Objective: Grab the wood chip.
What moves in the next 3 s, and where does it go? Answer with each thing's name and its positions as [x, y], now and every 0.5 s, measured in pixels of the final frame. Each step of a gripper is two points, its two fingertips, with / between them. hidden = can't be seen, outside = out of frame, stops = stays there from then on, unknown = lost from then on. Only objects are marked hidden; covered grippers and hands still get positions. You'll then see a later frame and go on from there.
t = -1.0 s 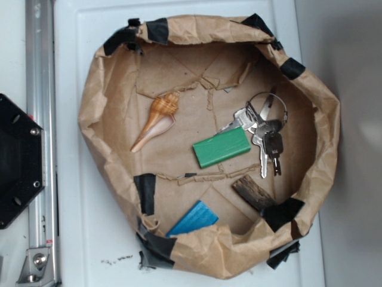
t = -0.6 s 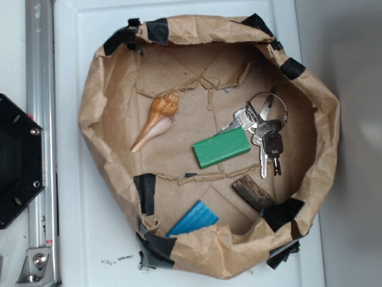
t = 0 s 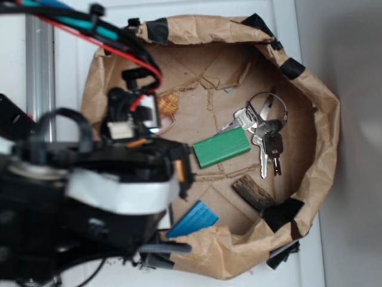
black robot gripper: [133, 145]/[179, 172] [194, 136]/[221, 113] [230, 176]/[248, 142] [242, 209]/[263, 175] [245, 208]/[263, 179] [247, 204]/[261, 184] [248, 202]/[260, 187]

